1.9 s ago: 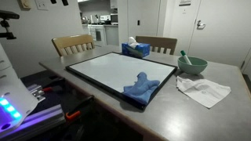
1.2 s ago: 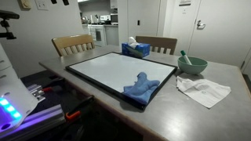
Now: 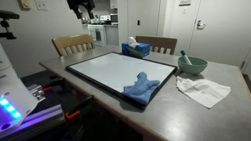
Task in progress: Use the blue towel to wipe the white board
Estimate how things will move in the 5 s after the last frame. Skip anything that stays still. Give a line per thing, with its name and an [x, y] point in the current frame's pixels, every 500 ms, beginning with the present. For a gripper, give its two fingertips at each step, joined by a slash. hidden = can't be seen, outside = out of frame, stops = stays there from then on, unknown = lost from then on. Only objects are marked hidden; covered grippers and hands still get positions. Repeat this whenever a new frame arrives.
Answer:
gripper: [92, 18]/[81, 18] [101, 27]/[89, 25] [103, 29]/[91, 27] [116, 40]/[105, 38] [123, 60]/[112, 56] [121, 66]/[109, 59] [126, 73]/[111, 68] [133, 90]/[112, 85] [138, 86]/[117, 82] [145, 82]/[126, 79] [141, 83]/[123, 79]

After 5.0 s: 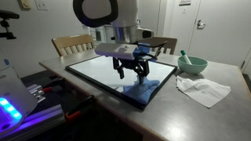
blue towel: [142, 89] [142, 89] [142, 89] [142, 88] [142, 87] [143, 88] [140, 87] [135, 85] [133, 84] [128, 81] [119, 77]
gripper: [141, 83]/[123, 79] [145, 87]/[125, 84] [145, 89]/[126, 87] [142, 94]/[130, 92] [138, 91]/[135, 91] [139, 93]/[136, 93] [137, 93]/[134, 92] [127, 88]/[125, 87] [128, 88]/[126, 87] [123, 84]/[121, 84] [116, 80]/[114, 80]

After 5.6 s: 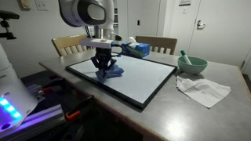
blue towel: [109, 72] [105, 71] [100, 69] [95, 67] [90, 65] [88, 64] [83, 63] [80, 62] [84, 61] [90, 60] [91, 59]
gripper: [104, 76]/[102, 76] [100, 74]/[98, 73] [100, 73]/[98, 73] [92, 70]/[90, 69] [86, 67]/[84, 67] [86, 67]/[84, 67] [78, 65]/[77, 65] [77, 64]/[76, 64] [81, 63]/[79, 63] [88, 61]/[87, 61] [89, 61]/[87, 61]

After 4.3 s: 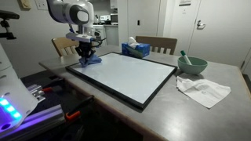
blue towel: [89, 60] [91, 60] [92, 59] [94, 59] [97, 60] [100, 60] [104, 61] [108, 62] [113, 63] [117, 65] [119, 65]
gripper: [87, 62]/[85, 62] [89, 61]/[88, 61] [89, 61]/[87, 61] [90, 61]/[89, 61] [95, 63]/[94, 63] [96, 62]/[94, 62] [98, 63]/[97, 63] [104, 64]/[103, 64] [111, 66]/[109, 66] [114, 67]/[112, 67] [116, 68]/[114, 68]

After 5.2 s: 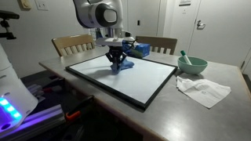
blue towel: [121, 66] [129, 69] [134, 71] [140, 73] [151, 75] [160, 76] [166, 75] [167, 73] [166, 71] [160, 68] [152, 64]
gripper: [118, 69]/[116, 68] [126, 72]/[124, 72] [130, 73]/[128, 73] [136, 75]/[134, 75] [146, 79]/[144, 79] [157, 80]/[154, 80] [162, 78]/[159, 77] [162, 75]/[160, 75] [162, 74]/[160, 74] [157, 69]/[155, 69] [147, 66]/[145, 66]

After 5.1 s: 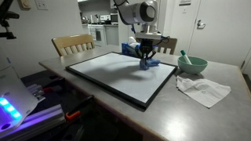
blue towel: [149, 63] [142, 62] [139, 60] [134, 59] [126, 57] [122, 56] [117, 56] [111, 55] [109, 54] stops
gripper: [145, 66]/[143, 66] [138, 63]/[136, 62] [136, 61]/[134, 61] [130, 60]/[129, 60] [121, 59]/[120, 58] [118, 56]/[117, 55] [115, 56]/[114, 56] [107, 56]/[106, 55] stops

